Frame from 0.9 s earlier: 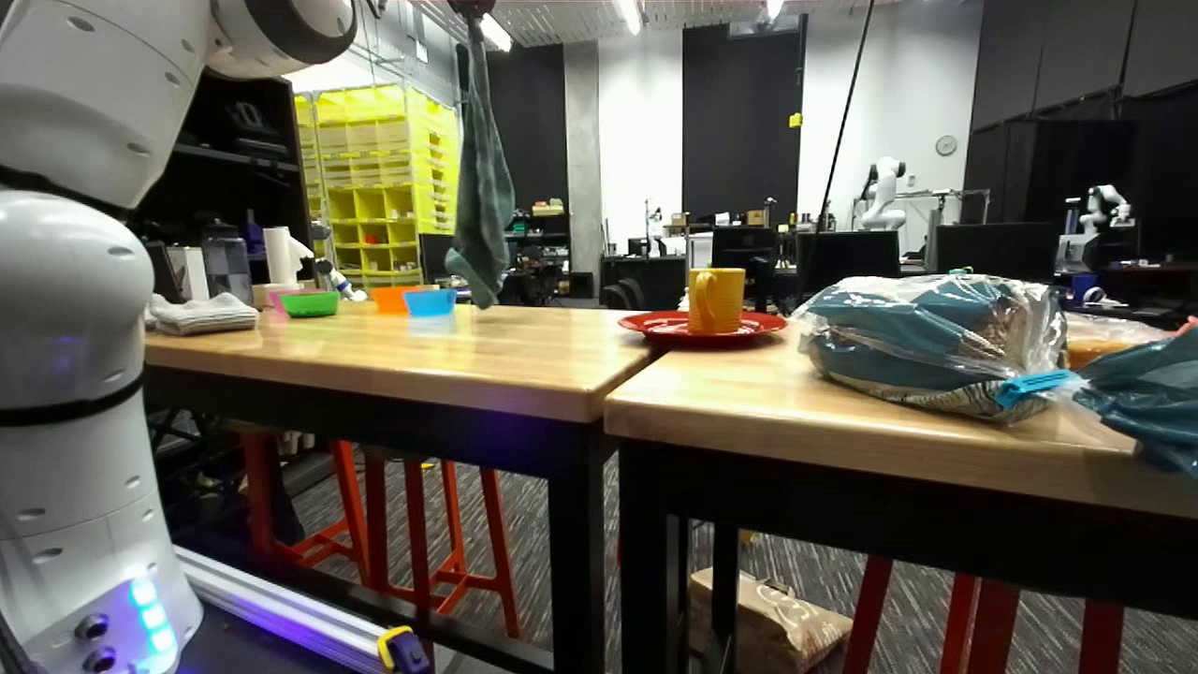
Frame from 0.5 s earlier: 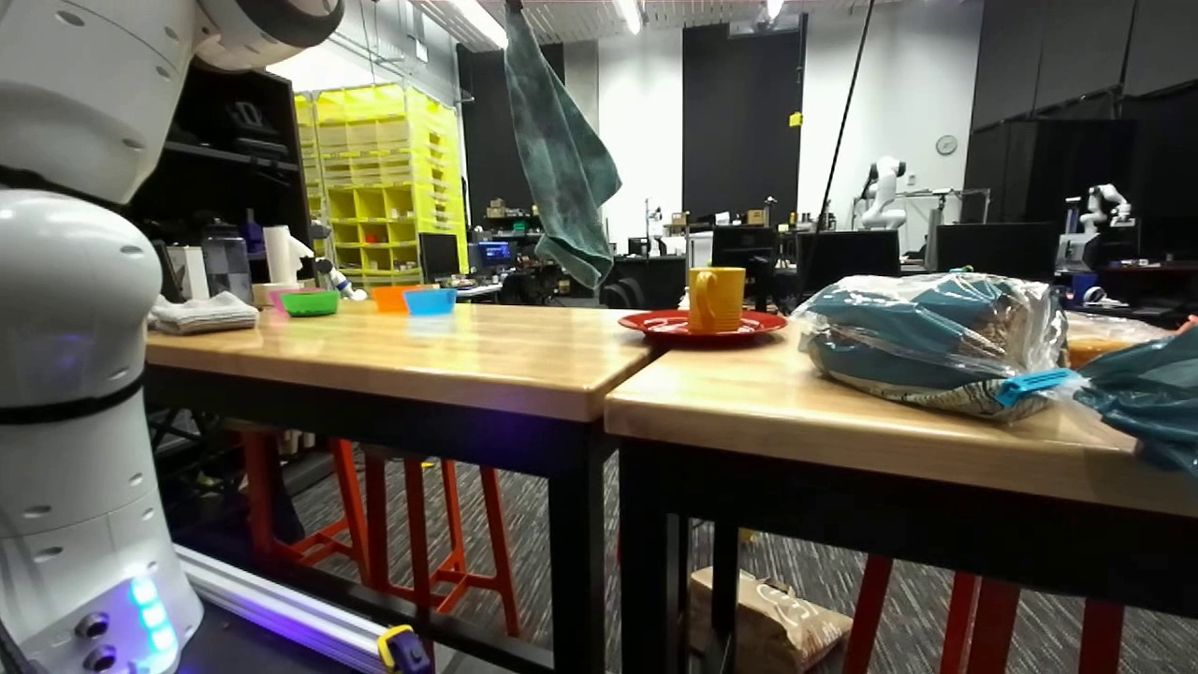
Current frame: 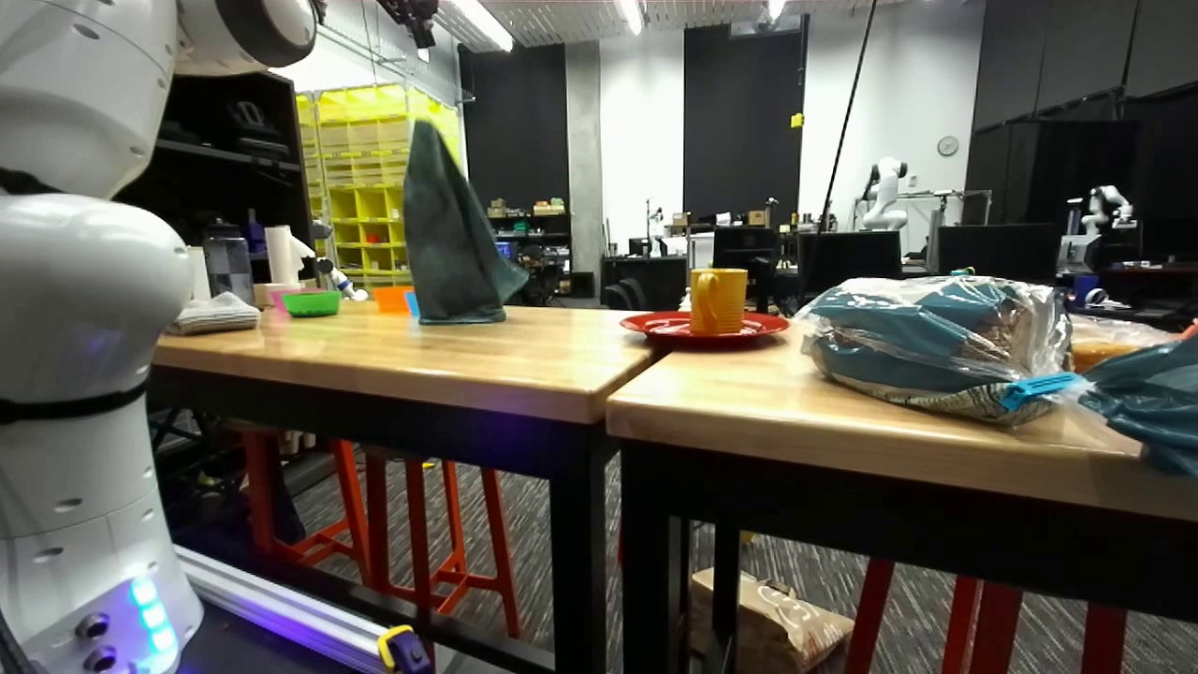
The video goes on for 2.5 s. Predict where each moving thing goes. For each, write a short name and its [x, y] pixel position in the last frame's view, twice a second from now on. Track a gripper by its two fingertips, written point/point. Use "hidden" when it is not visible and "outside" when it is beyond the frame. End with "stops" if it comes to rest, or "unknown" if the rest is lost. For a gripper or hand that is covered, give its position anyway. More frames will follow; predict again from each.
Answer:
dark green towel: [451, 240] [428, 303] stops
gripper: [429, 49]/[422, 51] [404, 50]/[374, 56] [432, 78]/[392, 85] [445, 133]/[410, 134] [443, 148]/[410, 146] [424, 137]/[387, 143]

